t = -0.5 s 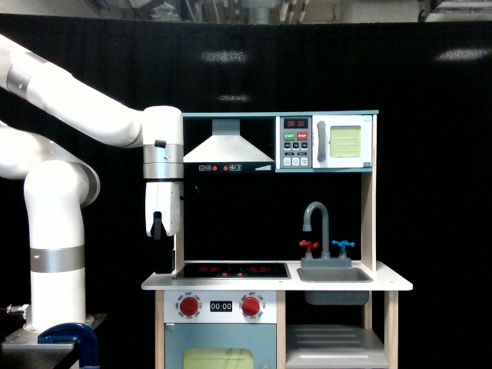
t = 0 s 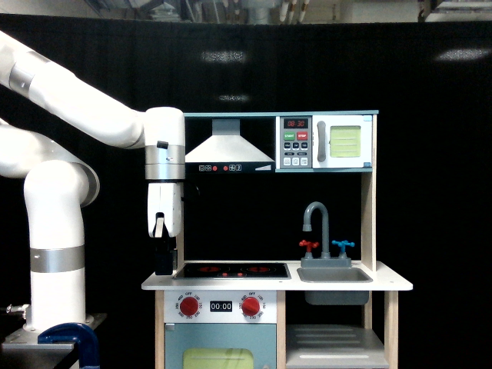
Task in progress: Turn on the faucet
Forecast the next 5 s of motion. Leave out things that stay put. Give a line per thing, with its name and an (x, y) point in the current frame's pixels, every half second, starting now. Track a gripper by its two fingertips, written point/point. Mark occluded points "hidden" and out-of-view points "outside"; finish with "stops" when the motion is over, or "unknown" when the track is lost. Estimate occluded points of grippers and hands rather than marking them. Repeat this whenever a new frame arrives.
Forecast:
gripper: (170, 263)/(163, 270) (180, 260)/(181, 268) (194, 250)/(211, 256) (210, 234)/(237, 239) (216, 228)/(250, 234) (224, 224)/(261, 229) (223, 224)/(260, 227) (219, 224)/(257, 226) (219, 221)/(257, 223) (220, 215)/(257, 216) (226, 211)/(262, 213)

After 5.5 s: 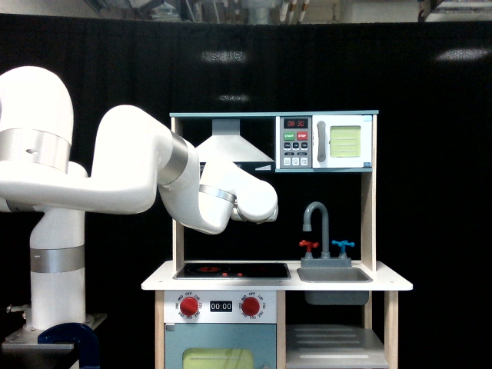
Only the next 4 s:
gray curved faucet spout: (317, 228) (317, 228) (317, 228) (317, 228) (317, 228) (321, 229) (328, 229) stops
gripper: (235, 213)/(270, 214) (249, 214)/(282, 215) (258, 216)/(291, 218) (267, 220)/(300, 222) (277, 225)/(310, 226) (288, 227)/(322, 228) (294, 225)/(328, 227) (266, 225)/(303, 226) (233, 218)/(272, 220)

